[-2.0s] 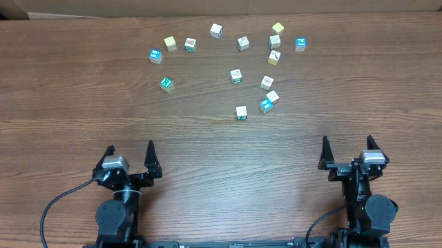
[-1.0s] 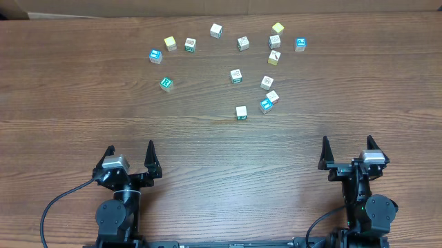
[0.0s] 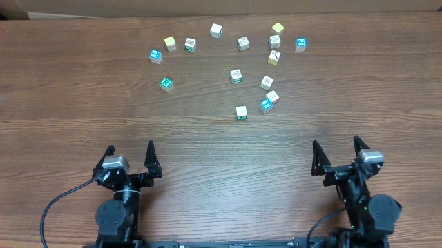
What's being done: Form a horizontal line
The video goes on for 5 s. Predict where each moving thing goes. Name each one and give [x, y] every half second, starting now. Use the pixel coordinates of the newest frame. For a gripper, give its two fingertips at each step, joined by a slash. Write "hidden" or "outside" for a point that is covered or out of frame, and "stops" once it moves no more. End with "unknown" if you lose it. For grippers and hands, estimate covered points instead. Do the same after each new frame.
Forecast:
robot's right gripper: [317, 142]/[354, 136] [344, 138]/[392, 129] [359, 78]/[406, 77] [333, 54]/[367, 64] [316, 63]/[316, 63] [258, 98]/[261, 98] [245, 122]/[248, 121] [247, 124]/[249, 124] [248, 119]/[248, 119] [244, 93]/[244, 93] [267, 79]/[270, 79]

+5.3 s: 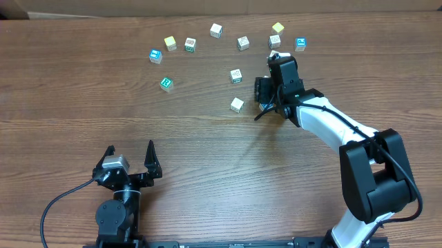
blue-topped letter block: [266, 105] [266, 105] [266, 105] [267, 107] [269, 109] [270, 110] [271, 110] stops
robot's right gripper: [258, 85]/[281, 84] [263, 90]/[283, 89] [266, 91]/[288, 91] [265, 93]/[285, 93] [268, 92]/[282, 93] [262, 91]/[289, 93] [266, 95]/[284, 97] [271, 94]/[281, 95] [274, 96]/[286, 95] [277, 99]/[301, 98] [281, 98]/[298, 101]

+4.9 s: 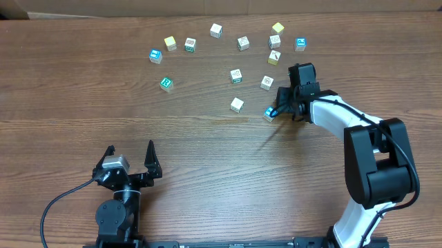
robot's right gripper: [281, 98]/[297, 100] [285, 97]/[294, 100] [280, 97]/[300, 100] [286, 96]/[295, 97] [292, 96]/[299, 97] [293, 98]/[301, 98] [257, 146]/[264, 145] [262, 155]/[269, 154] [264, 152]/[271, 151] [263, 156]/[270, 155] [260, 156]/[273, 155]

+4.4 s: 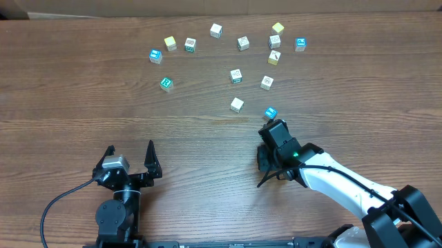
robot's right gripper: [263, 155]/[270, 155] [259, 156]/[274, 155] [262, 159]/[273, 159] [260, 158]/[267, 157] [258, 156]/[268, 156] [259, 155]/[266, 155] [259, 157]/[267, 157] [260, 158]/[267, 157] [259, 160]/[268, 160] [258, 161]/[268, 160] [247, 131]/[256, 131]

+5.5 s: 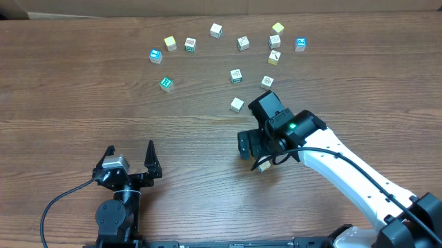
white block with red U: [263, 165] hidden hidden hidden hidden hidden hidden hidden [179, 119] stops
robot's right gripper: [243, 149]/[276, 143] [253, 168]/[277, 162] [261, 165]/[269, 163] [241, 116]/[248, 114] [212, 116]/[220, 115] [196, 132]/[203, 131] [193, 134]/[203, 133] [181, 126]/[198, 123] [192, 114]/[210, 112] [221, 95]/[243, 97] [228, 95]/[252, 100]

